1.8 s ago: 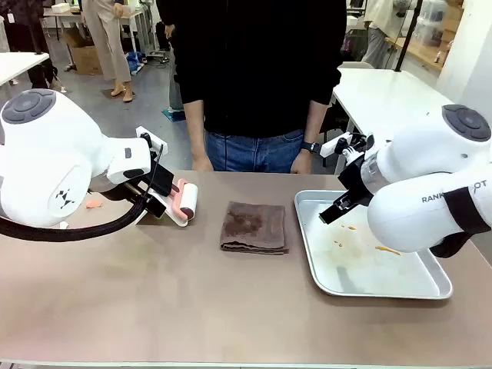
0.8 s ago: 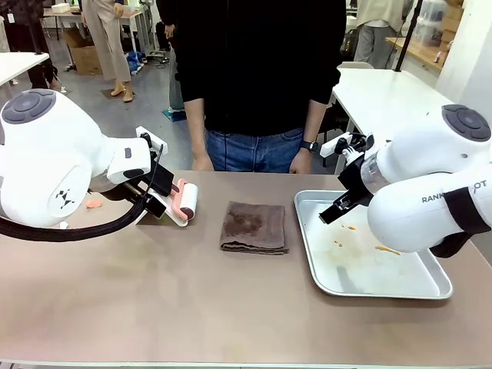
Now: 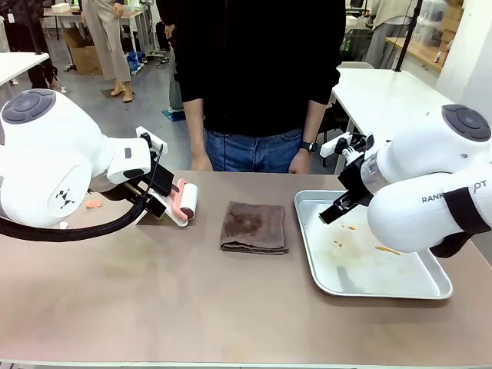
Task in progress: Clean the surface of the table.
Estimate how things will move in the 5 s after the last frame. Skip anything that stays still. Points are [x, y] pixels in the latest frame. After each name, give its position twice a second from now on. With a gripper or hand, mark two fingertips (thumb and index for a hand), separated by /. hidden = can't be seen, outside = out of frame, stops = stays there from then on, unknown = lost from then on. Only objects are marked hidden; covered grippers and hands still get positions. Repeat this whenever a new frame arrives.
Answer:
robot's left gripper: [160, 217]/[133, 199] [158, 218]/[130, 201] [119, 196]/[92, 193] outside outside outside outside outside [23, 132]/[19, 161] [98, 150]/[80, 165] [123, 160]/[101, 172]
robot's right gripper: [347, 201]/[322, 218] [349, 212]/[323, 226] [409, 194]/[382, 189] outside outside outside outside outside [485, 176]/[485, 145] [368, 183]/[347, 165] [311, 205]/[283, 196]

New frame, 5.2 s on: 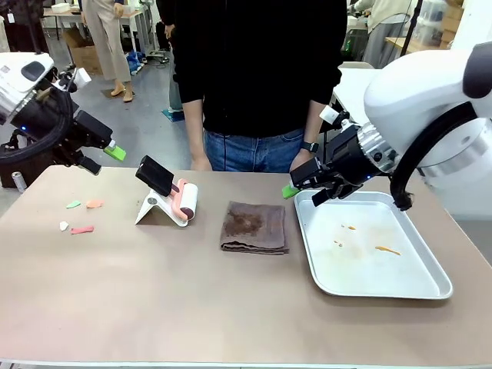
robot's left gripper: [123, 160]/[101, 172] [129, 160]/[106, 172] [144, 150]/[117, 165] [150, 156]/[126, 174] [157, 165]/[137, 184] [163, 162]/[144, 182] [164, 163]/[146, 183] [161, 164]/[143, 184] [160, 168]/[142, 187] stops
robot's right gripper: [312, 204]/[284, 195] [309, 206]/[280, 198] [290, 202]/[258, 192] [282, 202]/[251, 191] [284, 202]/[254, 190] [287, 214]/[256, 204] [286, 226]/[253, 220] [287, 230]/[254, 224] stops

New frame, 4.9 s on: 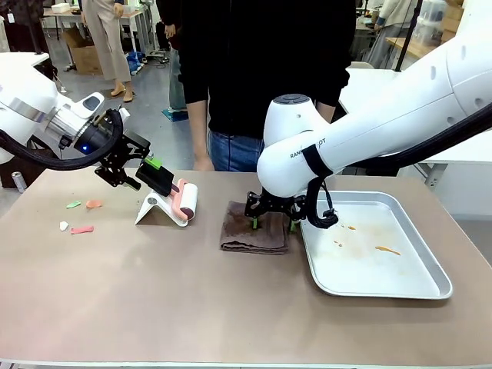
pink lint roller with black handle: [170, 189] [170, 189] [170, 189] [170, 189] [172, 187] [174, 185] [174, 184] [169, 165] [146, 157] [85, 151] [29, 169]
brown folded cloth: [254, 228] [254, 228] [254, 228] [254, 228] [253, 227] [253, 227] [253, 227] [251, 206] [248, 179] [324, 198] [427, 177]
robot's left gripper: [160, 169]/[142, 188] [160, 167]/[141, 186] [162, 162]/[144, 182] [160, 173]/[156, 178] [159, 176]/[159, 176] [161, 173]/[156, 178] [161, 172]/[156, 176] [154, 154]/[151, 160] [126, 142]/[124, 149] [55, 135]/[56, 144] outside
robot's right gripper: [289, 229]/[256, 226] [289, 229]/[256, 226] [288, 229]/[255, 226] [276, 231]/[264, 229] [265, 228]/[263, 227] [264, 227]/[260, 226] [263, 227]/[260, 226] [252, 198]/[248, 196] [252, 168]/[250, 165] [326, 186]/[326, 182] [438, 165]/[441, 160]

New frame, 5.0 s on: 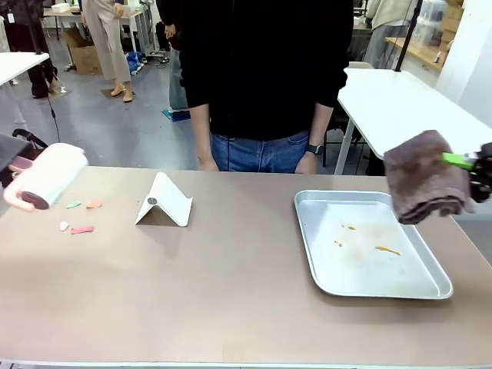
pink lint roller with black handle: [29, 169] [17, 152] [9, 141] [9, 141] [9, 141] [9, 141] [9, 141] [9, 145] [8, 163] [7, 181] [11, 193]
brown folded cloth: [427, 177] [443, 184] [452, 188] stops
hand on the left: [217, 181]/[211, 189] [216, 180]/[210, 189] [216, 180]/[210, 188] [216, 173]/[213, 181] [201, 146]/[204, 151] [135, 149]/[108, 159] [136, 154]/[109, 165] [137, 158]/[110, 170] stops
robot's right gripper: [438, 165]/[441, 160] [469, 176]/[472, 171] stops

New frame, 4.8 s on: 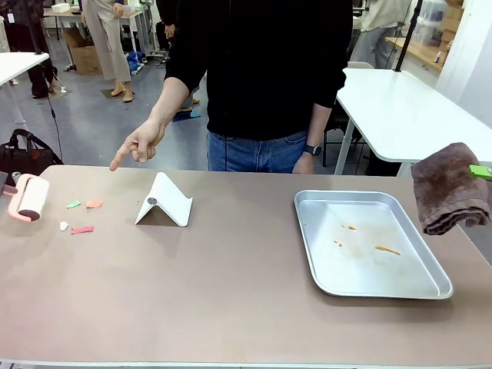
pink lint roller with black handle: [7, 191] [18, 196] [29, 201] [42, 204] [57, 204] [71, 204] [58, 192] [33, 177] [32, 187] [41, 190] [59, 190]
pink paper strip: [82, 230] [82, 230] [82, 230] [83, 230] [84, 230] hidden hidden hidden hidden hidden [74, 201]
hand on the left: [137, 158]/[111, 170] [137, 158]/[112, 171] [138, 159]/[113, 172] [139, 159]/[115, 173] [139, 160]/[116, 174] [139, 160]/[115, 174] [170, 155]/[164, 160] [196, 177]/[190, 186] [188, 177]/[183, 185] [193, 177]/[187, 186] [206, 178]/[199, 186]
hand on the right: [293, 181]/[298, 190] [293, 181]/[299, 190] [293, 181]/[299, 190] [294, 181]/[299, 190] [294, 181]/[299, 190] [294, 181]/[299, 190] [292, 180]/[297, 189] [284, 179]/[289, 188] [280, 179]/[285, 189] [280, 180]/[285, 189] [286, 180]/[291, 189]
robot's left gripper: outside outside [3, 193]/outside [15, 194]/[12, 199] [37, 195]/[33, 199] [53, 195]/[50, 200] [35, 181]/[33, 186] outside [5, 177]/[2, 183] [13, 181]/[10, 186] [36, 180]/[34, 185]

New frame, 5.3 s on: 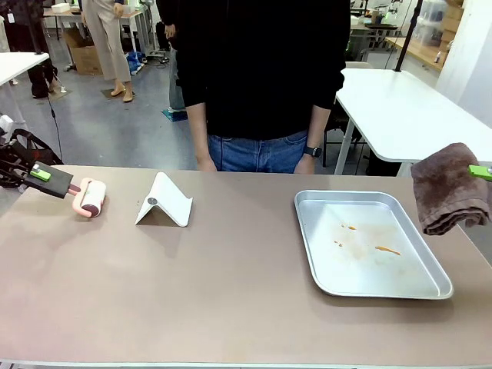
pink lint roller with black handle: [69, 189] [77, 189] [45, 165] [10, 176] [2, 186] stops
brown folded cloth: [452, 188] [452, 188] [452, 188] [452, 188] [452, 188] [452, 188] [452, 188] [452, 188] [445, 195] [435, 210] [436, 218]
green paper scrap: hidden [99, 191] [68, 165] [27, 173] [14, 182] [19, 183] stops
pink paper strip: hidden [107, 211] [79, 190] [45, 202] [34, 211] [38, 211] stops
robot's left gripper: [47, 179]/[44, 185] [57, 178]/[54, 183] [17, 153]/[16, 160] outside outside outside stops
robot's right gripper: [467, 177]/[470, 173] [467, 177]/[470, 173] [467, 177]/[470, 173] [467, 177]/[470, 173] [467, 177]/[470, 173] [467, 177]/[470, 173] [467, 177]/[470, 173] [467, 177]/[470, 173] [467, 178]/[470, 173] [432, 200]/[431, 196] [440, 212]/[437, 210]

